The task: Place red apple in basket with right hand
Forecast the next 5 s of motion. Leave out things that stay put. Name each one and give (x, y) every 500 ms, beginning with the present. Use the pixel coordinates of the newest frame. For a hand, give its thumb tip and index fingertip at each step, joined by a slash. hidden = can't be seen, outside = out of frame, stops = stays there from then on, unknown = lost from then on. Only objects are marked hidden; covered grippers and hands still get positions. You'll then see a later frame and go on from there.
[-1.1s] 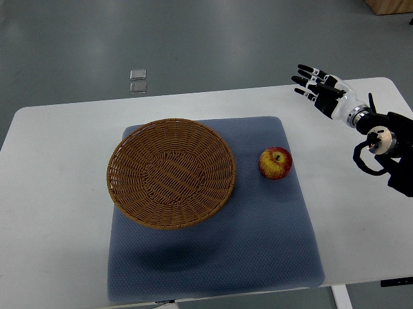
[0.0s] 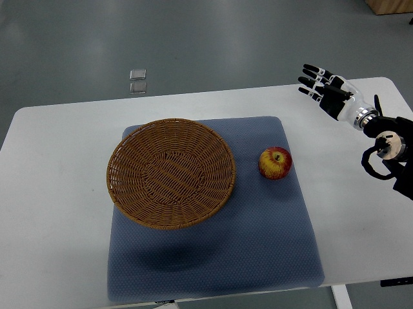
red apple: (276, 163) (276, 163) (276, 163) (276, 163) (276, 163) (277, 162) (276, 163) (276, 156) (259, 121) (189, 126) (157, 170)
black and white robot hand: (316, 89)/(304, 66) (304, 113)/(290, 85) (291, 136)/(276, 105) (276, 159)/(261, 125) (266, 174)/(253, 139) (270, 177)/(257, 142) (272, 176)/(260, 143) (270, 166)/(260, 144) (252, 132)/(243, 109) (184, 141)/(170, 116) (154, 186)/(136, 165)

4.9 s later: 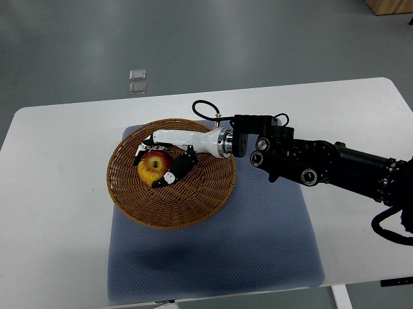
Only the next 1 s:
red apple: (156, 169) (163, 177) (159, 178)
black and white robot hand: (153, 185)/(135, 164) (158, 188)/(140, 169) (176, 165)/(156, 142)

